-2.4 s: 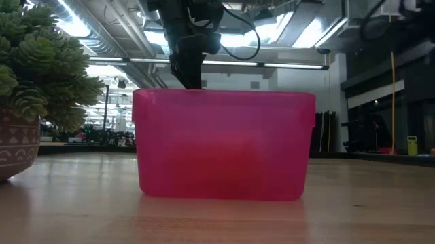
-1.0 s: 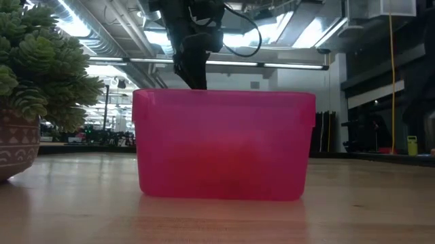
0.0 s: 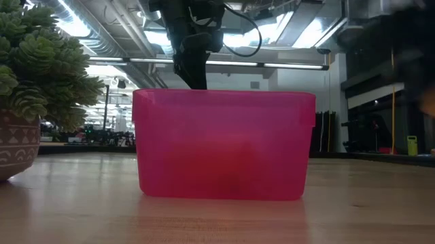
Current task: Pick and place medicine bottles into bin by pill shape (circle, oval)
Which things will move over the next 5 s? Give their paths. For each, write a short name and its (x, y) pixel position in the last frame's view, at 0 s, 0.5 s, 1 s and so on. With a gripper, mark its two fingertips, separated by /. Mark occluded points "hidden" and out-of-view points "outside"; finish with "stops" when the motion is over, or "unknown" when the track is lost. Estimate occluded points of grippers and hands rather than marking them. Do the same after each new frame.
orange medicine bottle: (431, 103) (250, 28) (241, 75) hidden hidden hidden hidden hidden hidden hidden hidden
robot's left gripper: (200, 96)/(203, 94) (200, 96)/(203, 94) (200, 96)/(203, 94) (200, 96)/(203, 94) (198, 97)/(201, 95) (180, 100)/(183, 99) (153, 100)/(152, 99) (128, 84)/(125, 81) (129, 93)/(130, 91) (134, 94)/(135, 92) (135, 94)/(136, 93)
robot's right gripper: outside (244, 29)/(238, 46) (232, 47)/(230, 68) (248, 60)/(246, 73) (286, 58)/(295, 57) (299, 83)/(311, 80) (281, 115)/(290, 116) (274, 138)/(282, 139) (269, 152)/(279, 152) (275, 160)/(280, 158) (259, 115)/(263, 116)

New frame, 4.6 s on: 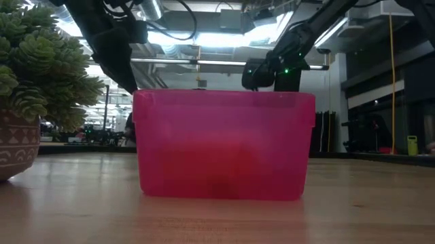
robot's right gripper: (276, 156)/(279, 155) (247, 103)/(249, 105) (225, 95)/(226, 99) (224, 96)/(226, 101) (244, 112)/(248, 111) (250, 111)/(254, 112) (253, 117)/(257, 117) (249, 114)/(256, 115) (249, 134)/(256, 134) (253, 158)/(257, 155) (256, 158)/(258, 158)

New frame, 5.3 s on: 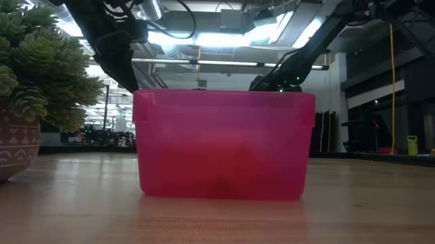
robot's right gripper: (256, 157)/(258, 157) (249, 125)/(251, 126) (236, 110)/(237, 115) (228, 106)/(230, 114) (223, 105)/(227, 111) (230, 108)/(236, 112) (223, 122)/(230, 126) (233, 134)/(240, 137) (232, 147)/(240, 150) (236, 157)/(244, 159) (241, 156)/(244, 156)

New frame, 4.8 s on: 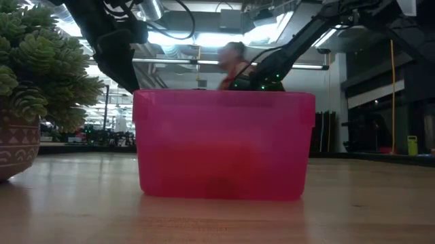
robot's right gripper: (239, 156)/(245, 157) (239, 142)/(241, 143) (220, 111)/(221, 116) (221, 118)/(223, 123) (214, 119)/(220, 122) (216, 121)/(224, 125) (216, 141)/(223, 145) (221, 148)/(228, 151) (227, 150)/(233, 152) (230, 152)/(236, 153) (231, 148)/(234, 148)

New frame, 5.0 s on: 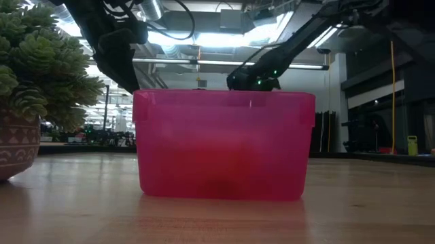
robot's left gripper: (134, 94)/(137, 92) (134, 94)/(137, 92) (134, 94)/(137, 92) (134, 94)/(137, 92) (134, 94)/(137, 92) (134, 94)/(137, 92) (133, 94)/(136, 93) (133, 93)/(135, 92) (134, 57)/(135, 49) (123, 52)/(120, 41) (120, 49)/(113, 36)
robot's right gripper: (231, 148)/(234, 148) (231, 106)/(233, 110) (233, 104)/(233, 108) (239, 104)/(239, 112) (254, 110)/(254, 118) (267, 82)/(267, 89) (298, 82)/(298, 91) (316, 56)/(311, 68) (342, 45)/(331, 57) stops

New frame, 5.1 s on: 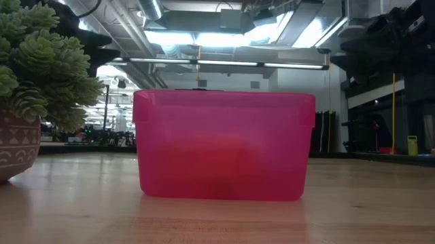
robot's left gripper: (120, 52)/(113, 40) (120, 62)/(112, 51) stops
robot's right gripper: (343, 47)/(333, 60) (344, 56)/(334, 68) (353, 68)/(343, 80) (356, 59)/(345, 70) stops

